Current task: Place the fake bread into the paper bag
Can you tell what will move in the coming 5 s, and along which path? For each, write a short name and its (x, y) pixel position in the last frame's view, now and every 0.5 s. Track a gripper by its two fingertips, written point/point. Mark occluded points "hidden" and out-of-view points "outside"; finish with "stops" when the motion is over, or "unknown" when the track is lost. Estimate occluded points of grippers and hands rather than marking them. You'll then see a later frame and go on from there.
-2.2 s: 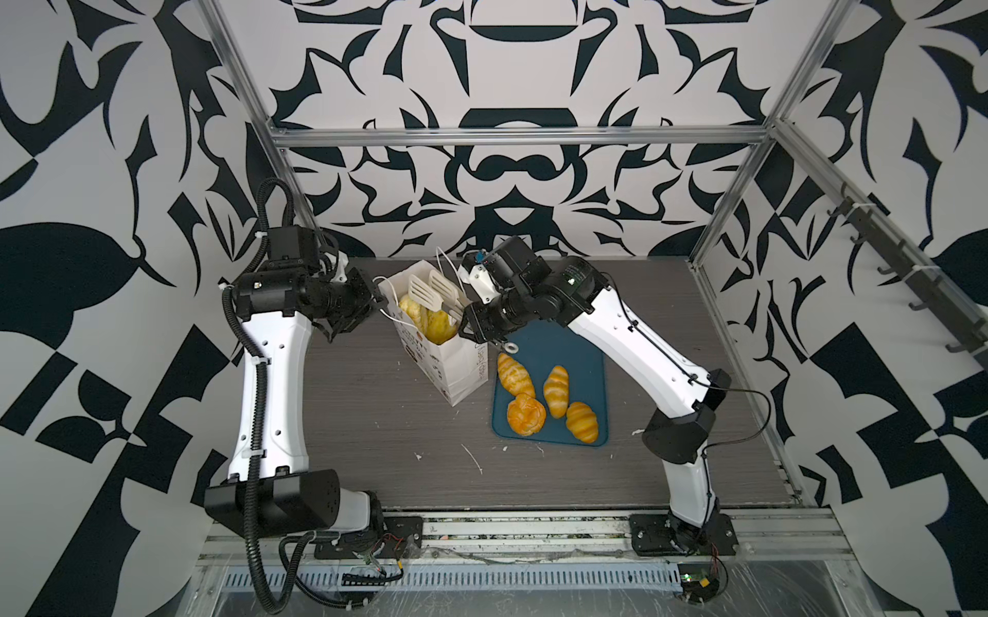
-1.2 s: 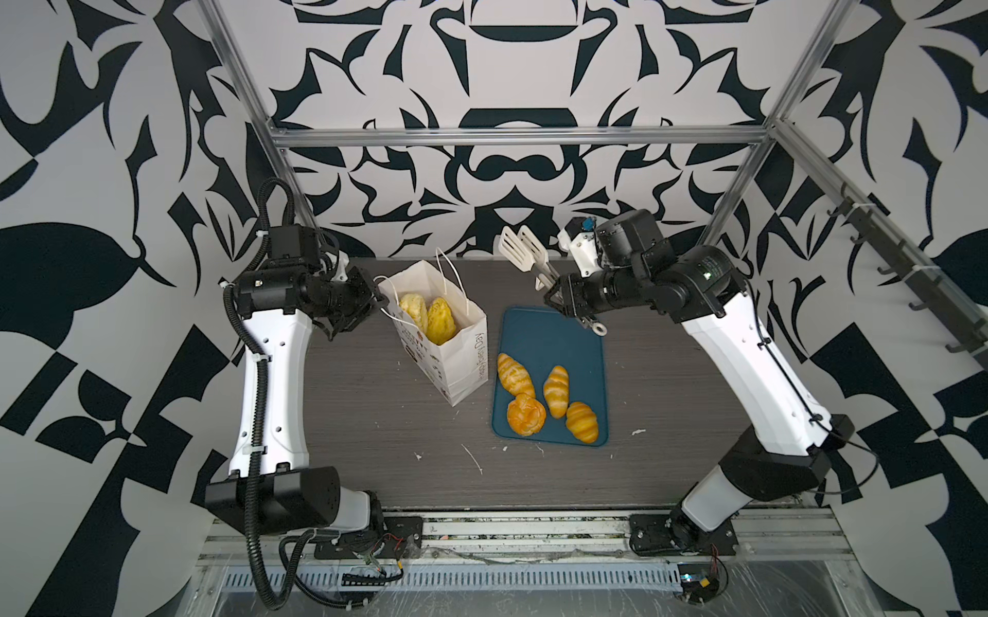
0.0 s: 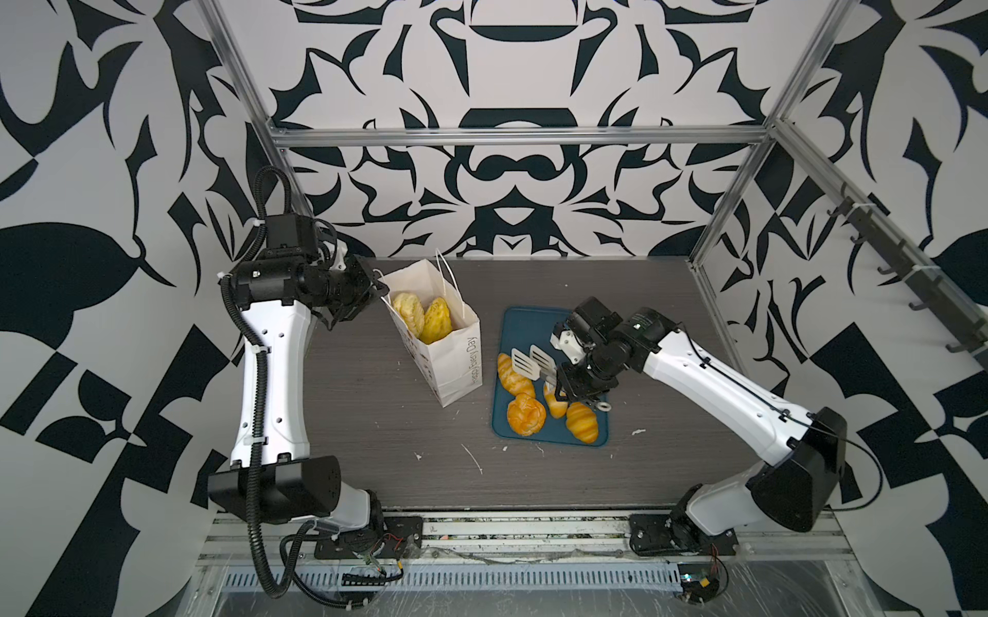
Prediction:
slotted kitchen tongs: (556, 381) (550, 392) (547, 390) (544, 388) (540, 386) (540, 381) (543, 360) (542, 320) (538, 298) (514, 289) (490, 280)
long ridged bread roll: (516, 376) (516, 376) (516, 376) (516, 376) (516, 376) (517, 369) (515, 345) (509, 296) (501, 269) (471, 258) (441, 247)
robot's right gripper: (557, 398)/(571, 394) (552, 408)/(566, 404) (550, 407)/(566, 402) (545, 405)/(562, 399) (542, 403)/(558, 397) (545, 401)/(558, 397) (548, 380)/(560, 375) (544, 340)/(556, 336) (548, 319)/(561, 315) (524, 307)/(538, 302) (498, 306)/(512, 300)

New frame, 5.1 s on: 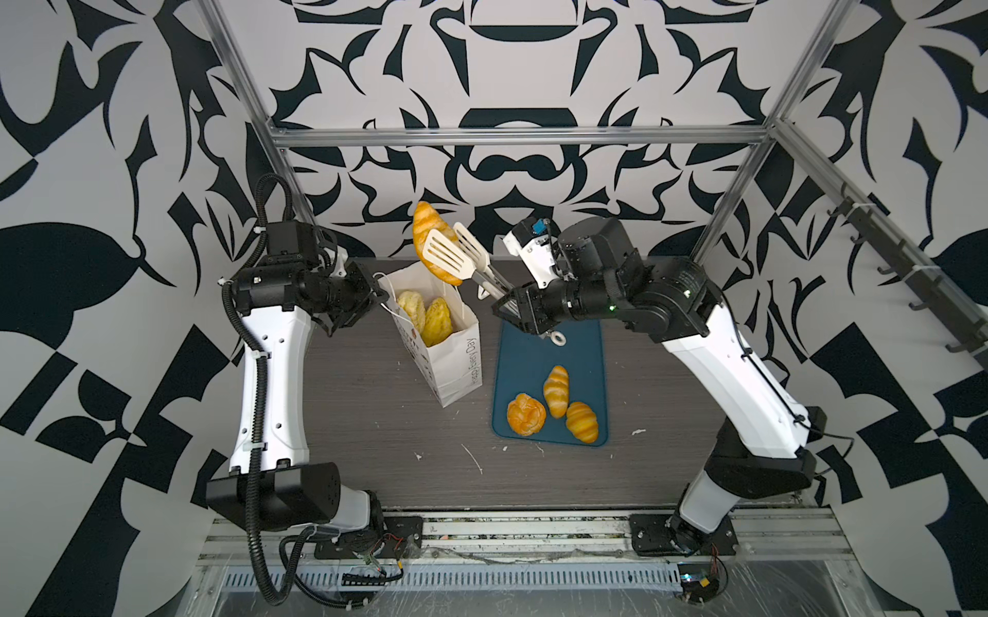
slotted kitchen tongs: (486, 279) (469, 304) (470, 310) (471, 315) (507, 312) (542, 315) (565, 338) (573, 364) (574, 384) (571, 401) (568, 416)
long ridged bread roll: (437, 245) (421, 276) (427, 302) (432, 328) hidden hidden hidden hidden hidden hidden hidden
robot's right gripper: (492, 310)/(505, 304) (477, 331)/(490, 324) (478, 338)/(494, 330) (475, 341)/(492, 332) (501, 332)/(518, 323) (546, 338)/(563, 333) (566, 360)/(582, 357) (573, 386)/(590, 383) (573, 409)/(590, 405) (567, 426)/(585, 420) (573, 437)/(587, 432)

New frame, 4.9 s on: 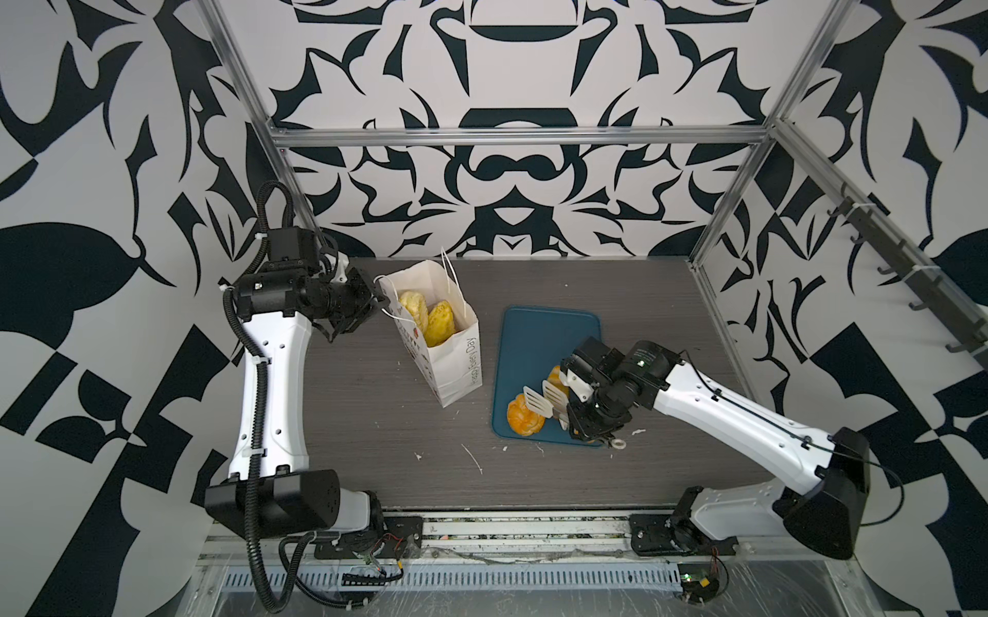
slotted kitchen tongs: (568, 415) (569, 417) (570, 415) (571, 415) (570, 418) (573, 394) (574, 364) (575, 334) (573, 312) (565, 294) (549, 284)
round orange bun: (526, 415) (526, 415) (524, 415) (523, 414) (522, 412) (526, 387) (526, 353) (522, 316) (518, 291) (505, 270) (482, 259)
robot's right gripper: (572, 436)/(587, 430) (572, 439)/(585, 434) (572, 435)/(584, 431) (571, 437)/(584, 433) (571, 436)/(578, 434) (572, 411)/(580, 409) (573, 383)/(581, 381) (575, 353)/(582, 351) (572, 334)/(580, 333) (564, 317)/(571, 316) (548, 309)/(555, 307)

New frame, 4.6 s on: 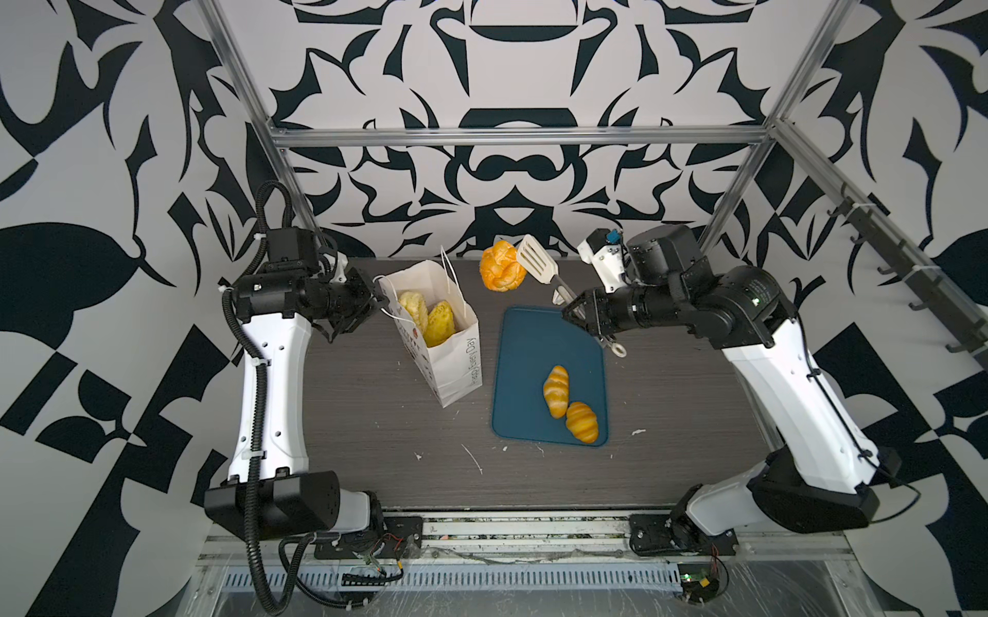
slotted kitchen tongs: (563, 292) (546, 282) (527, 294) (508, 305) (501, 316) (501, 318) (515, 319) (554, 330) (580, 352) (590, 376) (590, 388)
round orange bun: (503, 267) (479, 258) (463, 276) (447, 294) (444, 307) (447, 317) stops
robot's right gripper: (562, 315)/(569, 313) (545, 309)/(552, 307) (514, 316)/(521, 314) (506, 327)/(513, 324) (504, 342)/(511, 339) (504, 344)/(513, 341) (508, 342)/(517, 338) (554, 347)/(565, 345) (579, 371)/(591, 371) (587, 397)/(602, 397) (588, 408)/(604, 408)

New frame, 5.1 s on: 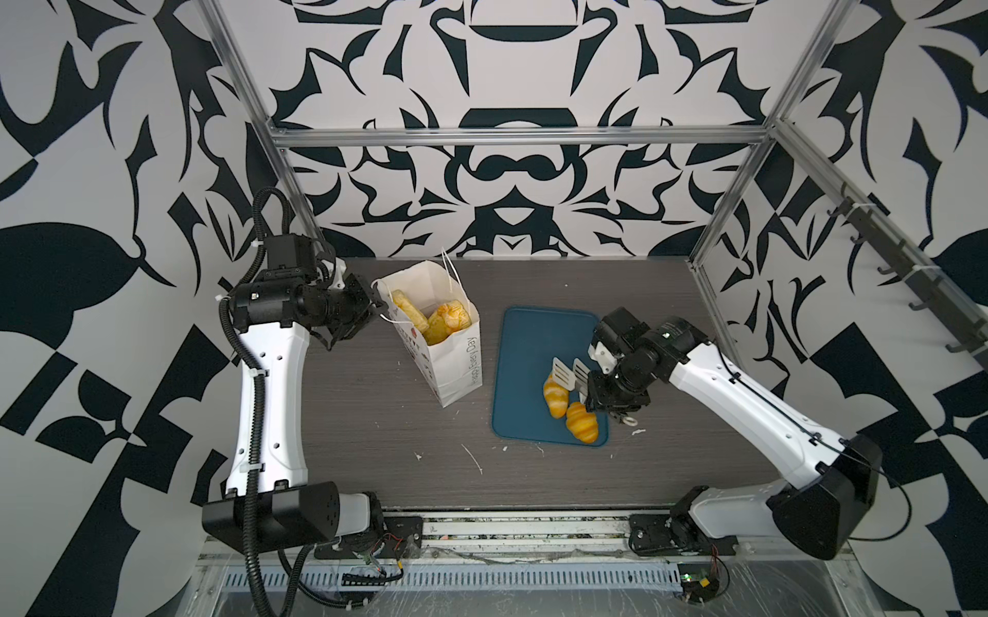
slotted kitchen tongs: (590, 390) (587, 401) (584, 403) (580, 400) (574, 401) (570, 400) (566, 386) (558, 357) (550, 327) (543, 305) (526, 292)
striped oval bread roll: (556, 392) (556, 392) (556, 392) (557, 392) (552, 392) (549, 392) (543, 378) (533, 347) (520, 312) (505, 285) (482, 267)
robot's right gripper: (587, 410)/(604, 409) (585, 419)/(605, 419) (582, 421)/(601, 421) (576, 418)/(594, 418) (571, 419)/(588, 418) (570, 417)/(584, 416) (568, 409)/(579, 408) (560, 373)/(569, 373) (550, 344)/(559, 344) (540, 331)/(548, 331) (534, 313)/(541, 313)

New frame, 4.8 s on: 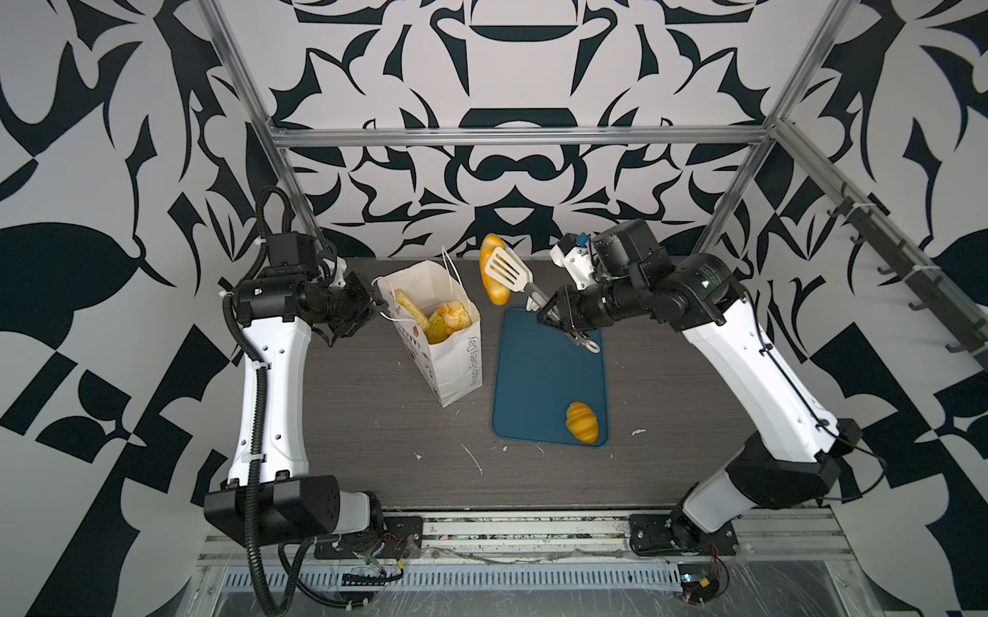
slotted kitchen tongs: (537, 295) (509, 289) (485, 287) (469, 289) (461, 286) (466, 284) (463, 285) (461, 286) (461, 286) (462, 285) (500, 268)
striped oval bread roll: (496, 270) (462, 262) (435, 261) (424, 266) (421, 266) (434, 264) (432, 266) (431, 268) (431, 282) (431, 305) (431, 307)
robot's right gripper: (537, 319)/(545, 319) (522, 311)/(529, 309) (490, 317)/(497, 315) (475, 318)/(483, 315) (467, 312)/(474, 310) (468, 310)/(476, 309) (463, 311)/(476, 310) (461, 311)/(476, 310) (459, 310)/(476, 309) (460, 309)/(475, 308) (500, 297)/(515, 295)

